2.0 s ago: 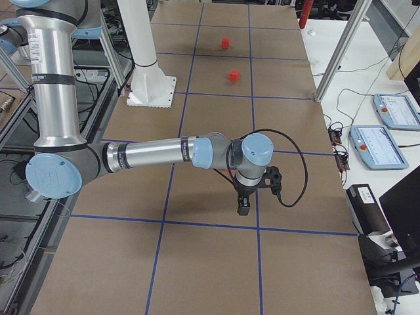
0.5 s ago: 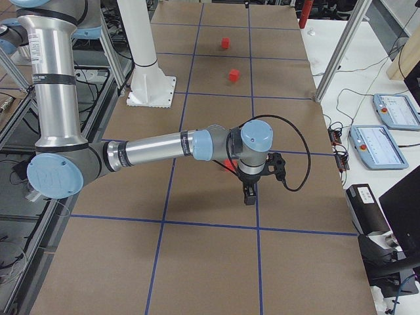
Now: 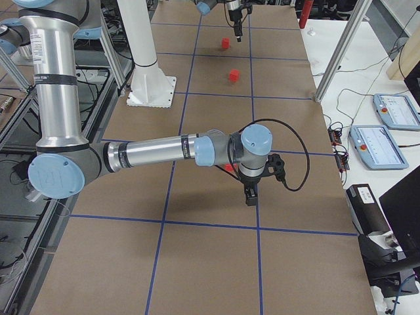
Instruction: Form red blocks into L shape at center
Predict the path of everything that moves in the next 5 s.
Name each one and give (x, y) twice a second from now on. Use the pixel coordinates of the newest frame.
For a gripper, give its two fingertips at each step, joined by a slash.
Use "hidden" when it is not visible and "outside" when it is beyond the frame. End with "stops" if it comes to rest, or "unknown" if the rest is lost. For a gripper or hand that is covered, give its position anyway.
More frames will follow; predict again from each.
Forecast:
red block: (234, 75) (234, 75) (234, 75) (234, 75) (236, 75) (238, 74) (240, 77) (241, 83) (242, 90) stops
robot's left gripper: (241, 35)/(240, 40) (236, 56)/(234, 63) (236, 66)/(234, 73) (235, 69)/(234, 76) (234, 74)/(232, 81) (236, 73)/(236, 77) (242, 77)/(242, 82) (245, 84)/(246, 90) (243, 88)/(243, 93) (241, 89)/(242, 95) (247, 78)/(248, 86)
robot's right gripper: (244, 180)/(248, 202) (244, 181)/(250, 202) (244, 180)/(250, 202) (244, 180)/(249, 201) (243, 180)/(249, 202) (244, 179)/(250, 200) (245, 178)/(251, 199) (245, 179)/(251, 200) (245, 178)/(251, 200) (246, 177)/(252, 198) (246, 163)/(253, 183)

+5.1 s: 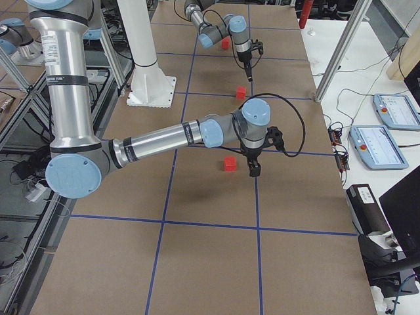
red block: (230, 163) (230, 163) (230, 163) (230, 163) (231, 163) (233, 144) (230, 115) (227, 86) (228, 86) (230, 88) (231, 89)
robot's left gripper: (249, 71)/(251, 79) (253, 46)/(254, 54) (253, 43)/(254, 51) (253, 43)/(253, 51) (253, 43)/(253, 51) (252, 42)/(252, 50) (252, 33)/(251, 42) (252, 25)/(250, 34) stops
robot's right gripper: (245, 154)/(252, 172) (238, 145)/(243, 161) (232, 151)/(236, 167) (226, 155)/(230, 170) (225, 160)/(227, 171) (229, 143)/(231, 152) (232, 107)/(234, 115) (223, 85)/(224, 92) (224, 81)/(224, 87) (226, 84)/(226, 90) (228, 87)/(228, 93)

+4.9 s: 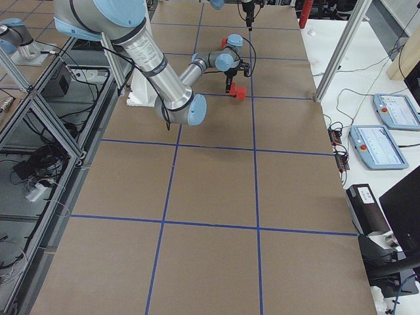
robot's left gripper: (252, 22)/(250, 31) (252, 23)/(250, 31) (252, 23)/(250, 31) (252, 23)/(250, 31) (252, 23)/(250, 31) (246, 21)/(244, 29) (241, 25)/(239, 32) (235, 32)/(234, 38) (232, 36)/(230, 42) (229, 37)/(228, 43) (228, 39)/(228, 43)
robot's right gripper: (228, 86)/(227, 92) (229, 88)/(229, 94) (230, 89)/(229, 94) (231, 89)/(230, 95) (231, 85)/(230, 95) (233, 80)/(232, 90) (236, 79)/(235, 90) (238, 79)/(237, 91) (240, 80)/(239, 92) stops

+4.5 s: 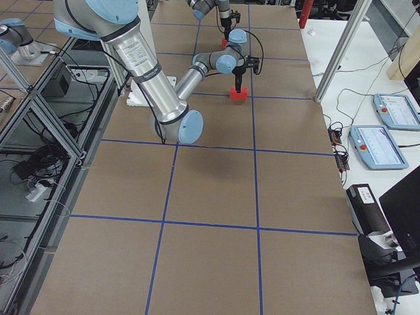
robot's left gripper: (229, 37)/(228, 43) (228, 39)/(228, 43) (228, 37)/(228, 40) (229, 34)/(230, 38) (237, 43)/(241, 47) (239, 51)/(246, 53) (246, 64)/(254, 66) (242, 69)/(250, 70) (241, 71)/(249, 72) (243, 75)/(250, 76) (240, 78)/(248, 79)
robot's right gripper: (240, 80)/(239, 92) (240, 82)/(238, 94) (240, 82)/(238, 94) (241, 83)/(241, 95) (247, 94)/(249, 106) (247, 100)/(250, 112) (245, 97)/(249, 109) stops

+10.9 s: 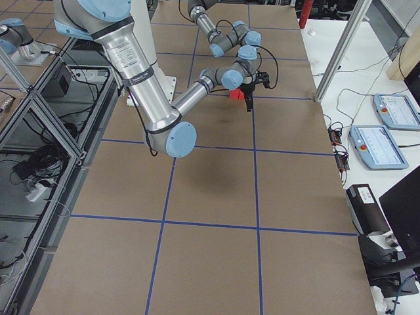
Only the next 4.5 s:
robot's left gripper: (235, 82)/(246, 83) (234, 81)/(247, 83) (234, 82)/(247, 83) (234, 82)/(246, 84) (236, 83)/(244, 84) (236, 83)/(244, 84) (236, 83)/(244, 84) (236, 83)/(245, 84) (234, 81)/(248, 83) (243, 74)/(257, 76)

